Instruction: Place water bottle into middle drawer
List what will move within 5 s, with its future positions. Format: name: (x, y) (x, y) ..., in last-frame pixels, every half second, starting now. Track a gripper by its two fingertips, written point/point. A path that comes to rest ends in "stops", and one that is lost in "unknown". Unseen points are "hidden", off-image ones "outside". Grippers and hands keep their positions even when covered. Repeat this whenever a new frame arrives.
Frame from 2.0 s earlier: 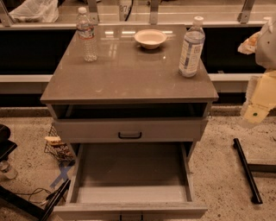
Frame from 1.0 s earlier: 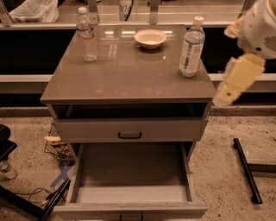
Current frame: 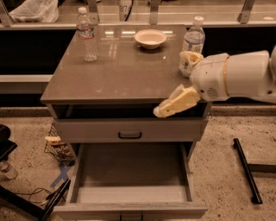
robot gripper with yellow fingers: (157, 113)/(181, 54) (125, 93)/(162, 35) (116, 79)/(156, 26) (112, 64)/(154, 22) (102, 47)/(147, 19) (97, 46)/(140, 18) (96, 44)/(138, 19) (89, 41)/(128, 20) (79, 41)/(114, 23) (69, 42)/(101, 26) (68, 41)/(93, 29)

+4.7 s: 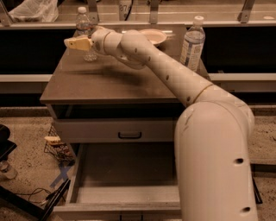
clear water bottle with red and blue label: (87, 35) (85, 36) (83, 37) (82, 36) (93, 28) (110, 26) (118, 60) (121, 104) (122, 123) (121, 128) (109, 142)
robot gripper with yellow fingers: (66, 42)/(97, 27) (70, 40)/(92, 29) (73, 38)/(86, 32) (72, 36)/(85, 30) (82, 29)/(96, 22) (99, 27)/(116, 19) (107, 63)/(124, 52) (110, 109)/(126, 95) (112, 127)/(127, 114) (111, 133)/(126, 119) (101, 148)/(112, 131)

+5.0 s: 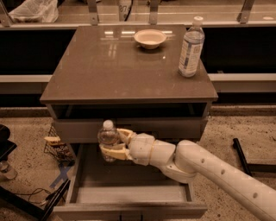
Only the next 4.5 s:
clear water bottle with red and blue label: (109, 142) (102, 152) (100, 155) (100, 156) (97, 160) (97, 162) (99, 168) (100, 173) stops
robot gripper with yellow fingers: (101, 148)/(112, 131) (95, 159)/(105, 141) (94, 162)/(103, 144) (94, 163)/(102, 145) (93, 168)/(97, 151) (92, 170)/(98, 152) (93, 176)/(99, 158) (95, 180)/(100, 163) stops

